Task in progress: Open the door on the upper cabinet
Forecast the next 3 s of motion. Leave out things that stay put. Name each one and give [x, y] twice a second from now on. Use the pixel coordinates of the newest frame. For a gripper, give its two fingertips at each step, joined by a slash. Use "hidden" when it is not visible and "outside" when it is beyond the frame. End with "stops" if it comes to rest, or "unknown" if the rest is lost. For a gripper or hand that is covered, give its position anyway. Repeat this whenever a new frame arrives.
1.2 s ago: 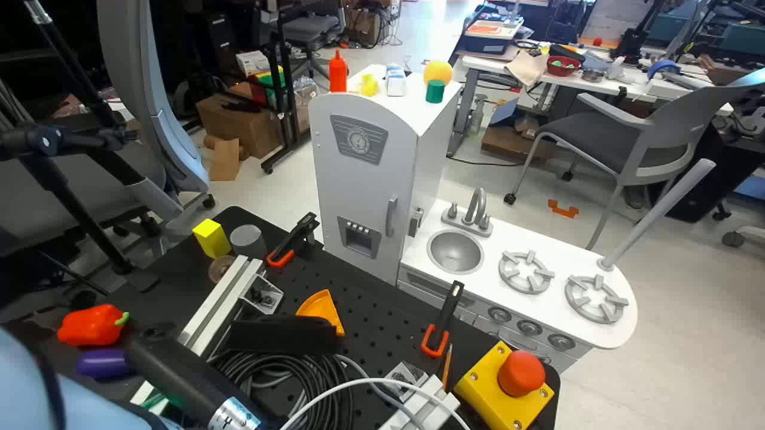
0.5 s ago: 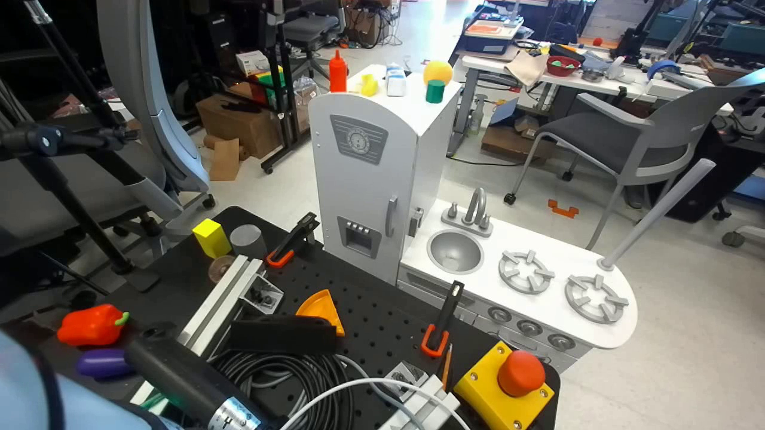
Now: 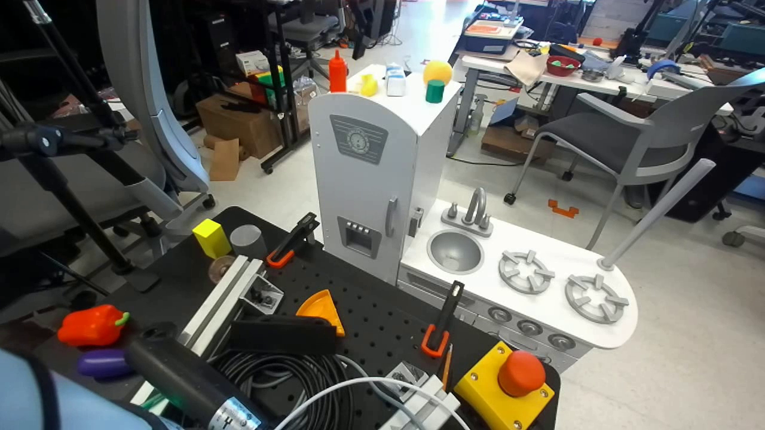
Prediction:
white toy fridge door: [361, 185] [361, 185] [361, 185] [356, 188] [344, 192] [320, 188] [300, 184]
robot gripper: [326, 24]/[355, 59] [358, 51]/[388, 84] [384, 77]/[414, 109] [368, 101]/[400, 132] [350, 124]/[383, 155] [331, 134]/[370, 157] [314, 142]/[359, 158]

